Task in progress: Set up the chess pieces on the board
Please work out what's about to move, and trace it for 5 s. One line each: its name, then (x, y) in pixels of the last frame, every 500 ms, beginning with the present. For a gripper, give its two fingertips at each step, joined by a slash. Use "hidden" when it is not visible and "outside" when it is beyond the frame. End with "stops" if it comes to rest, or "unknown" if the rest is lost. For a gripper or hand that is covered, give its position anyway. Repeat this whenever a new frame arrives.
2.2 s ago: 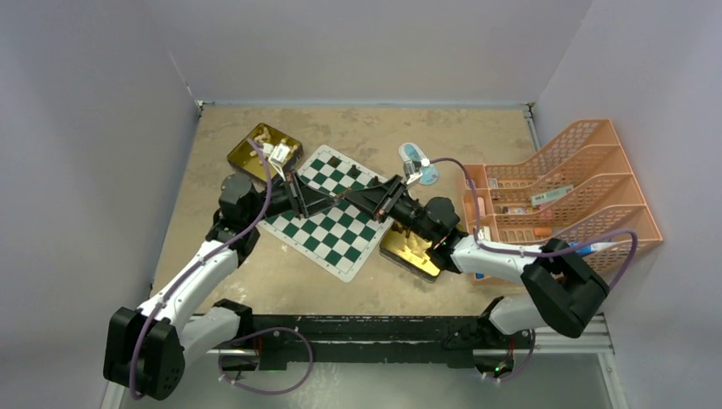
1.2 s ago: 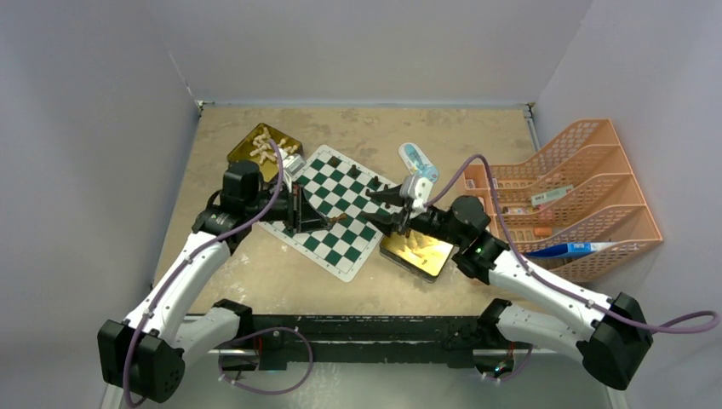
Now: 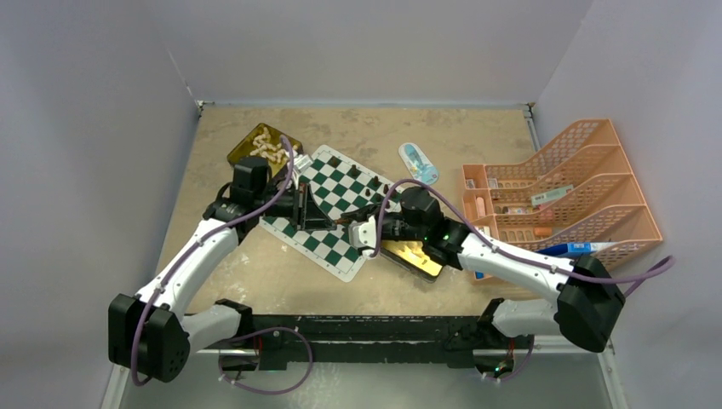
dark brown chess piece: (341, 221) (341, 216) (342, 201) (343, 195) (342, 187) (334, 160) (342, 148) hidden hidden hidden hidden
robot's left gripper: (336, 224)/(336, 225) (334, 209)/(338, 212) (334, 189)/(339, 193) (337, 188)/(340, 190) (338, 184)/(339, 185) (326, 155)/(328, 155) (341, 144)/(343, 144) (347, 157)/(349, 157) stops
robot's right gripper: (341, 228)/(340, 217) (338, 218)/(338, 216) (338, 200)/(339, 197) (338, 198)/(339, 194) (340, 206)/(349, 188) (360, 218)/(385, 193) (380, 212)/(410, 202) stops

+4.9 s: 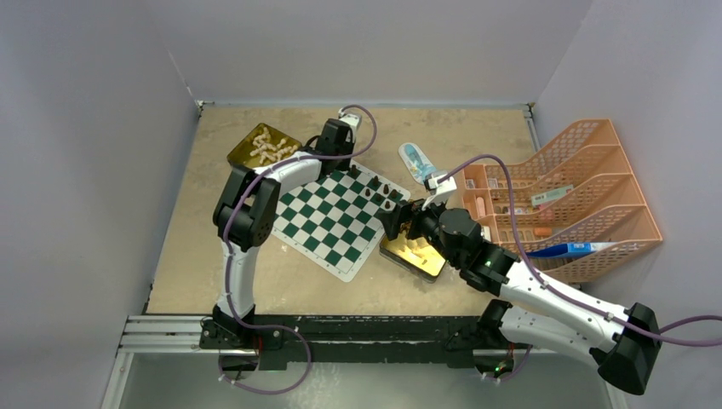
robot's left gripper: (343, 160)/(347, 161) (342, 161)/(349, 164) (338, 156)/(355, 162) (314, 122)/(340, 129) (312, 196)/(335, 205) (306, 214)/(332, 226) (307, 216)/(331, 229) (305, 215)/(329, 230) (301, 211)/(325, 227) (314, 212)/(330, 239) (338, 216)/(339, 248)
robot's right gripper: (380, 212)/(409, 203) (379, 212)/(409, 203) (377, 215)/(406, 206) (379, 225)/(403, 221) (411, 213)/(420, 214) (406, 226)/(413, 226) (405, 230)/(412, 230) (407, 228)/(411, 229) (410, 229)/(413, 229) (406, 216)/(409, 216) (386, 216)/(389, 215)

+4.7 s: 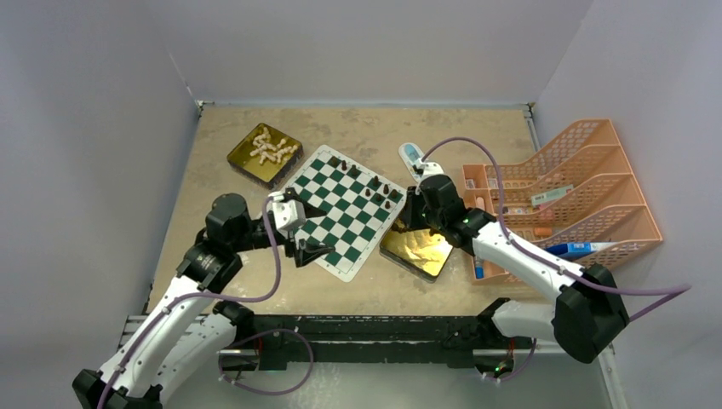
small dark chess pawn: hidden hidden (369, 186) (369, 176) (369, 173) (370, 169) (370, 168) (371, 172) (371, 174) (370, 176) (371, 184)
robot's left gripper: (328, 213)/(335, 246) (341, 214)/(341, 246) (337, 193)/(347, 207) (349, 176)/(356, 185) (360, 176)/(366, 189) (371, 175)/(376, 184) (369, 168)/(377, 181) (370, 166)/(375, 174) (367, 169)/(376, 184) (369, 172)/(375, 182) (369, 176)/(375, 186)
robot's right gripper: (401, 215)/(404, 215) (376, 214)/(379, 213) (369, 188)/(370, 188) (370, 174)/(370, 175) (368, 172)/(367, 174) (370, 168)/(370, 170) (371, 167)/(370, 169) (371, 171)/(370, 173) (369, 173)/(369, 174) (370, 175)/(369, 176) (370, 179)/(370, 181)

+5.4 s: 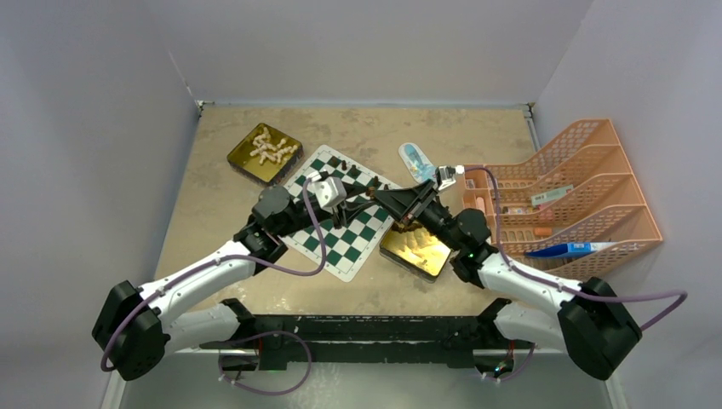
robot's left gripper: (370, 189)/(375, 199) (367, 205)/(371, 213) (343, 208)/(347, 210) (349, 226)/(352, 226) (349, 226)/(353, 226) (350, 227)/(353, 226) (344, 223)/(350, 224) (302, 186)/(323, 195) (272, 189)/(306, 202) stops
robot's right gripper: (374, 192)/(373, 194) (387, 191)/(390, 191) (383, 207)/(391, 196) (360, 231)/(363, 216) (350, 231)/(352, 219) (346, 232)/(347, 225) (345, 228)/(345, 228) (333, 213)/(333, 213) (338, 186)/(338, 186) (341, 180)/(341, 180) (344, 189)/(345, 188)

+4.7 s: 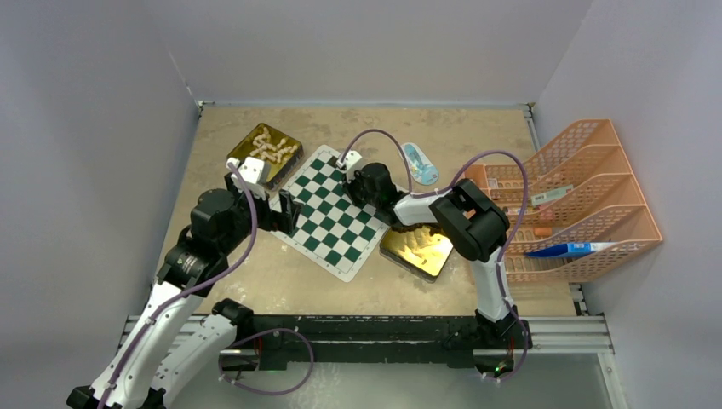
robot's left gripper: (267, 191)/(301, 203) (266, 191)/(301, 203) (265, 191)/(300, 203) (266, 191)/(301, 204) (267, 192)/(302, 204) (267, 192)/(302, 205) (269, 192)/(303, 206) (275, 195)/(308, 209) (282, 203)/(313, 216) stops
robot's right gripper: (343, 187)/(344, 187) (344, 192)/(347, 189) (345, 192)/(347, 190) (350, 188)/(352, 187) (356, 184)/(358, 183) (354, 185)/(358, 183) (349, 180)/(355, 177) (348, 167)/(364, 160) (377, 168)/(387, 170) (413, 209)/(417, 213) (415, 220)/(420, 226)

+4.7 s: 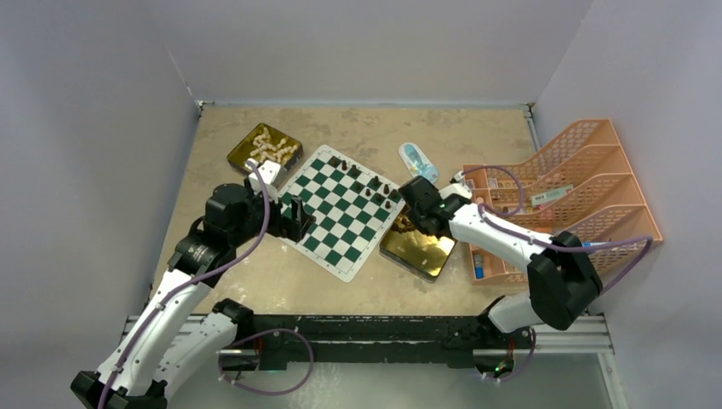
tall dark brown chess piece: (415, 226) hidden hidden hidden hidden hidden (412, 209) (396, 200) (379, 192) (363, 185) (355, 192)
robot's left gripper: (283, 203)/(314, 217) (283, 203)/(313, 217) (283, 203)/(314, 218) (285, 204)/(314, 219) (290, 204)/(317, 217) (310, 213)/(330, 222) (322, 222)/(337, 226) (325, 231)/(333, 220) (333, 221)/(338, 210) (342, 219)/(341, 213) (343, 209)/(340, 203)
robot's right gripper: (414, 214)/(419, 220) (417, 220)/(422, 227) (417, 220)/(421, 226) (417, 222)/(417, 222) (423, 209)/(423, 209) (426, 200)/(427, 201) (416, 196)/(417, 196) (397, 187)/(397, 187) (374, 185)/(374, 185) (364, 175)/(364, 175) (357, 179)/(357, 179)

